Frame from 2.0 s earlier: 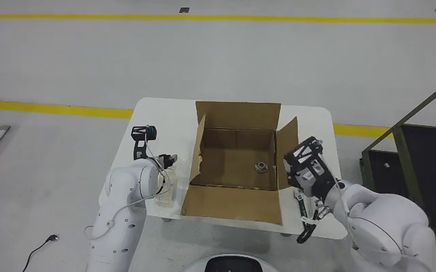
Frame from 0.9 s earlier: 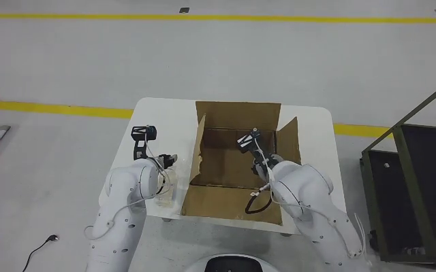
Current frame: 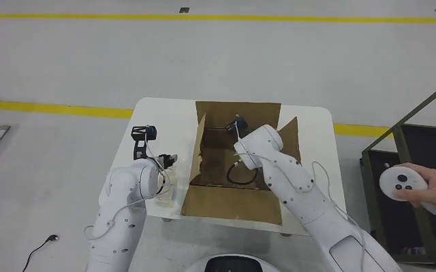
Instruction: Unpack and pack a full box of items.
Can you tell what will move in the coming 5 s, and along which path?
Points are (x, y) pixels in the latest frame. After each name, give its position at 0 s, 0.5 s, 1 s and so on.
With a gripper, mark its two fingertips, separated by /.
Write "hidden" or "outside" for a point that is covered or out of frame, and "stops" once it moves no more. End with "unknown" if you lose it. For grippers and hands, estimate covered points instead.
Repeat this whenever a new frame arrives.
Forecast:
robot's right gripper: (257, 151)/(258, 151) (259, 158)/(259, 158) (255, 158)/(255, 158) (255, 158)/(255, 158) (255, 158)/(255, 158) (255, 158)/(255, 158) (257, 160)/(258, 160) (248, 168)/(271, 155) (248, 168)/(271, 155) (251, 166)/(267, 158) (255, 166)/(270, 159)

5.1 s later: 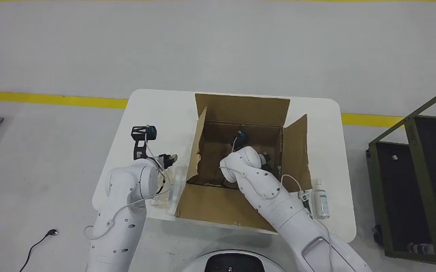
robot's right gripper: (255, 166)/(270, 159) (249, 165)/(258, 160) (246, 165)/(261, 157) (245, 166)/(260, 158) (243, 166)/(261, 157) (240, 166)/(256, 157) (239, 167)/(253, 159) (243, 165)/(248, 162) (246, 162)/(251, 160) (252, 164)/(258, 161) (251, 158)/(256, 155)

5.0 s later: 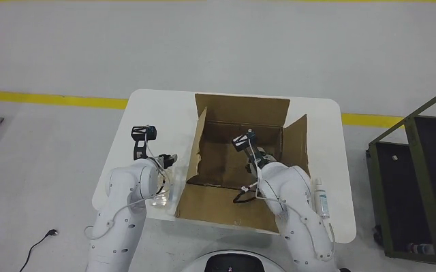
round metal flange: hidden (277, 150) (277, 150) (298, 142) (324, 146) (336, 174) (341, 194) (339, 202) stops
robot's right gripper: (251, 158)/(256, 155) (268, 147)/(275, 144) (271, 149)/(278, 146) (290, 133)/(298, 131) (334, 138)/(341, 137) (341, 172)/(349, 173) (341, 191)/(348, 192) (336, 199)/(342, 199) (330, 198)/(348, 199) (362, 159)/(362, 159) (362, 149)/(363, 149)

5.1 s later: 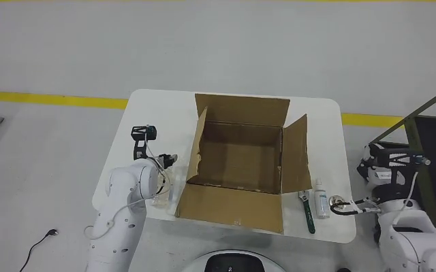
clear plastic water bottle: (163, 184) (163, 184) (163, 184) (163, 184) (163, 184) (163, 184) (162, 184) (153, 173) (159, 137) (172, 134) (205, 131)
robot's left gripper: (139, 158)/(179, 157) (139, 158)/(179, 157) (128, 176)/(169, 178) (129, 184)/(169, 190) (133, 181)/(170, 188) (136, 182)/(172, 190) (148, 184)/(166, 189) (144, 173)/(160, 175) (151, 139)/(169, 142) (152, 138)/(170, 142) (205, 136)/(222, 146)
robot's right gripper: (365, 146)/(366, 146) (360, 128)/(361, 128) stops

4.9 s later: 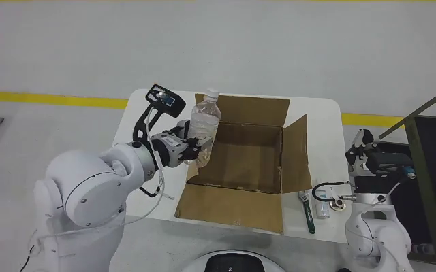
clear plastic water bottle: (203, 129) (214, 139) (225, 149) (233, 157) (227, 158) (225, 160) (240, 168) stops
robot's left gripper: (194, 129)/(212, 140) (222, 148)/(238, 158) (230, 155)/(245, 166) (223, 157)/(239, 162) (218, 156)/(234, 160) (213, 160)/(230, 163) (201, 158)/(239, 164) (207, 147)/(246, 165) (199, 140)/(238, 165) (181, 134)/(223, 154) (178, 133)/(221, 153)
robot's right gripper: (360, 128)/(361, 128) (360, 128)/(361, 128) (360, 128)/(361, 128) (360, 128)/(361, 128) (360, 128)/(361, 128) (360, 128)/(361, 128) (360, 128)/(361, 128) (339, 149)/(339, 149) (336, 153)/(336, 153) (338, 179)/(338, 179) (332, 183)/(332, 183)

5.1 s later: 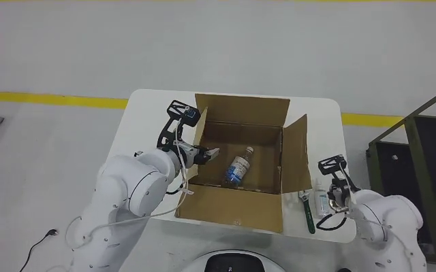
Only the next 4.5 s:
small white spray bottle: (321, 199) (321, 199) (321, 199) (321, 199) (320, 199) (323, 195) (334, 182) (349, 169) (340, 166) (306, 159)
robot's left gripper: (178, 133)/(221, 153) (178, 133)/(221, 153) (178, 133)/(221, 153) (178, 133)/(221, 153) (178, 133)/(221, 153) (178, 133)/(221, 153) (178, 133)/(221, 153) (174, 130)/(218, 149) (149, 126)/(196, 136) (144, 126)/(192, 133)
robot's right gripper: (333, 187)/(333, 186) (320, 195)/(334, 191) (316, 200)/(335, 196) (314, 199)/(334, 198) (310, 200)/(329, 199) (313, 200)/(324, 200) (326, 181)/(338, 180) (337, 167)/(349, 163) (330, 168)/(342, 163) (290, 158)/(301, 150)

